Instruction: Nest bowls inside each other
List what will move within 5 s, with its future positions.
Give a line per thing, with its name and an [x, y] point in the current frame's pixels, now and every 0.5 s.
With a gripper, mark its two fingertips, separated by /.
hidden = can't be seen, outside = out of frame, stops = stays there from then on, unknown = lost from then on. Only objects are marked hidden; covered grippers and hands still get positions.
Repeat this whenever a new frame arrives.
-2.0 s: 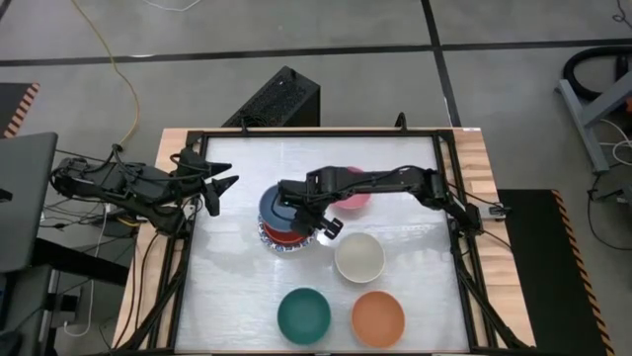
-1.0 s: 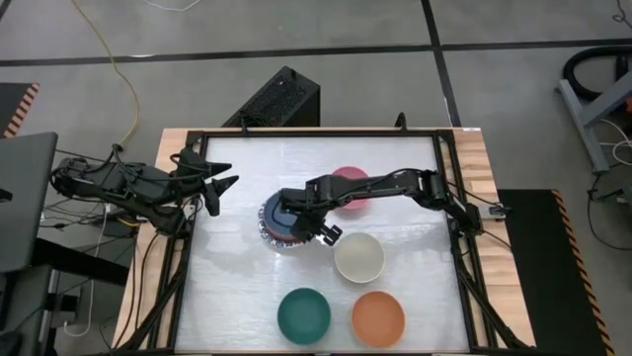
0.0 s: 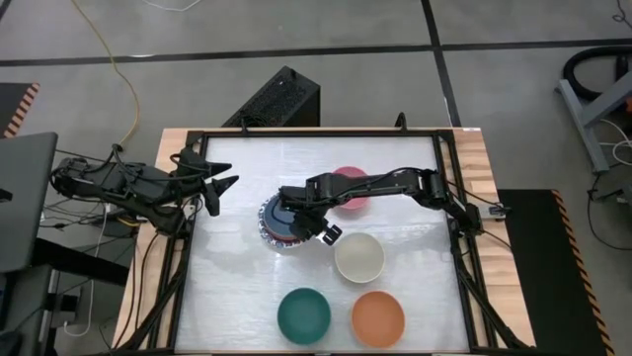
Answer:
pink bowl: [350, 188] [350, 188] [350, 188] [350, 188] [350, 188] [350, 188] [350, 188] [350, 188] [350, 190] [352, 187] [349, 173]
robot's right gripper: [308, 233]/[302, 228] [311, 229]/[301, 220] [314, 204]/[308, 194] [341, 178]/[338, 168] [383, 151]/[381, 140] [399, 176]/[400, 167] [377, 213]/[374, 201] [363, 216]/[357, 202] [364, 221]/[358, 208] [361, 206]/[361, 205] [355, 199]/[354, 198]

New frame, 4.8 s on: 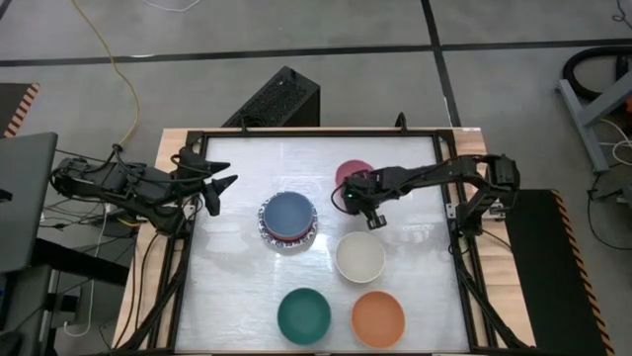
pink bowl: [357, 181] [339, 160] [313, 163] [295, 181] [292, 193] [290, 203] [290, 207] [290, 207] [289, 204] [291, 206] [293, 210]
robot's right gripper: [360, 204]/[359, 204] [341, 187]/[341, 186] [318, 188]/[317, 187] [306, 205]/[305, 204] [304, 219]/[303, 218] [303, 225]/[303, 225] [305, 226]/[304, 225] [304, 226]/[302, 224] [302, 225]/[300, 222] [310, 226]/[308, 223] [312, 228]/[309, 226]

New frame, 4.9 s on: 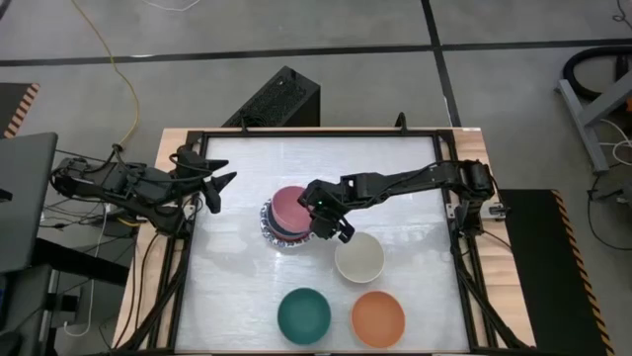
robot's right gripper: [311, 228]/[309, 226] [314, 230]/[310, 227] [315, 231]/[307, 224] [312, 224]/[304, 217] [313, 227]/[302, 217] [312, 223]/[304, 214] [307, 211]/[307, 210] [310, 217]/[310, 217] [307, 218]/[307, 218] [312, 213]/[312, 213] [296, 237]/[296, 237]

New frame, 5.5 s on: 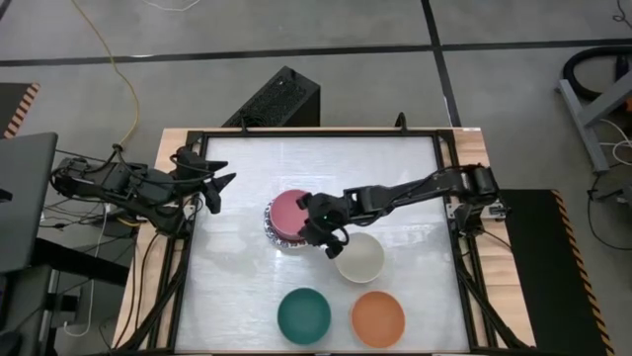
cream bowl: [359, 257] [359, 257] [359, 257] [359, 257] [359, 257] [359, 257] [359, 257] [359, 257] [358, 253] [357, 247] [355, 240]
robot's left gripper: [229, 163]/[236, 173] [230, 164]/[237, 174] [230, 164]/[237, 174] [230, 164]/[237, 174] [230, 164]/[237, 174] [230, 164]/[237, 175] [231, 165]/[238, 173] [238, 171]/[245, 179] stops
robot's right gripper: [299, 235]/[298, 235] [297, 231]/[297, 231] [298, 233]/[298, 233] [301, 235]/[301, 235] [300, 230]/[300, 229] [330, 197]/[330, 197] [398, 213]/[401, 210] [382, 243]/[393, 235] [375, 247]/[385, 239] [374, 254]/[381, 249] [370, 240]/[371, 239]

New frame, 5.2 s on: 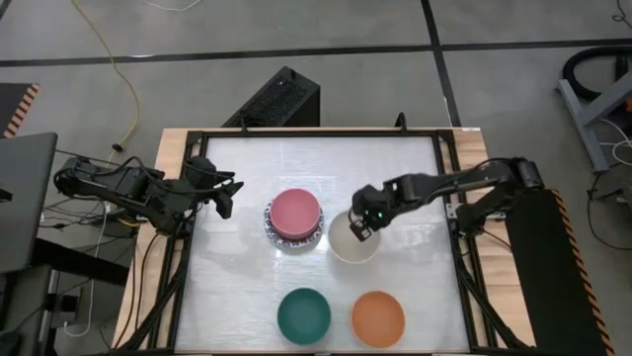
cream bowl: [354, 237] [337, 212] [317, 193] [302, 197] [297, 201] [296, 207] stops
robot's right gripper: [366, 227]/[366, 226] [348, 197]/[349, 197] [326, 180]/[327, 180] [306, 186]/[306, 185] [305, 186]/[305, 185] [306, 191]/[306, 191] [305, 197]/[305, 197] [304, 198]/[306, 195] [299, 196]/[303, 188] stops

